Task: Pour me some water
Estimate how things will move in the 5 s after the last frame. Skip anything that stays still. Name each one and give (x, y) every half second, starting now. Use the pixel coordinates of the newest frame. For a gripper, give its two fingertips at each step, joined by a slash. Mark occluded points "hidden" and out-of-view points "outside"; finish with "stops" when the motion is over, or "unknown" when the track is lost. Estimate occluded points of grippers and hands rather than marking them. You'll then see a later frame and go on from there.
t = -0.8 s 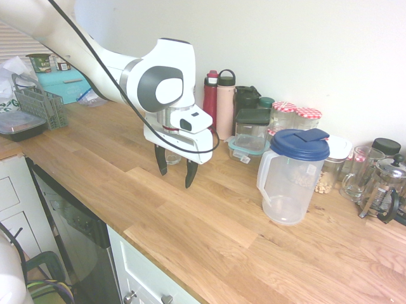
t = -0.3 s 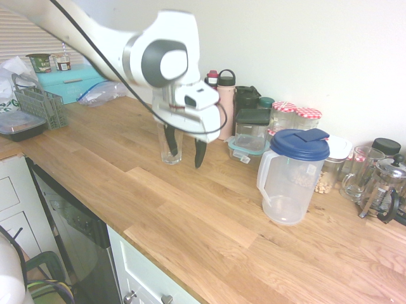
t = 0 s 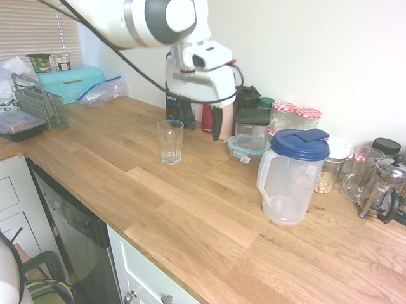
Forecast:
clear plastic pitcher with blue lid: (292, 175) (292, 175) (292, 175) (292, 175) (292, 175) (292, 174) (289, 168) (274, 150) (237, 139) (200, 128) (178, 121)
gripper: (221, 130)/(200, 121) (241, 114)/(219, 103) (254, 151)/(228, 136) (275, 172)/(250, 155) (281, 171)/(258, 156) (277, 168)/(264, 159) (272, 165)/(269, 164) (260, 140)/(257, 139) (208, 110)/(205, 109) (180, 100)/(177, 100) (189, 96)/(187, 97)

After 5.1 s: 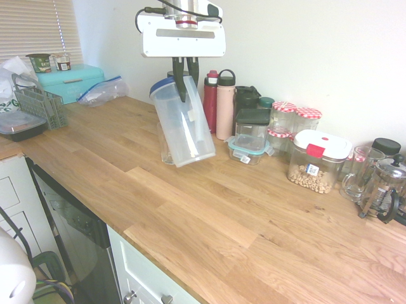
clear plastic pitcher with blue lid: (181, 121) (188, 129) (184, 126) (192, 130) (192, 122) (191, 113) (187, 104) (222, 130) (271, 146) (284, 159) (277, 167)
gripper: (192, 97)/(189, 97) (192, 103)/(190, 103) (187, 99)/(184, 99) (195, 103)/(193, 103) (199, 106)/(197, 107) (198, 87)/(195, 88) (193, 87)/(190, 86) (225, 117)/(222, 116) (268, 144)/(265, 143) (270, 157)/(268, 156) (260, 167)/(257, 166)

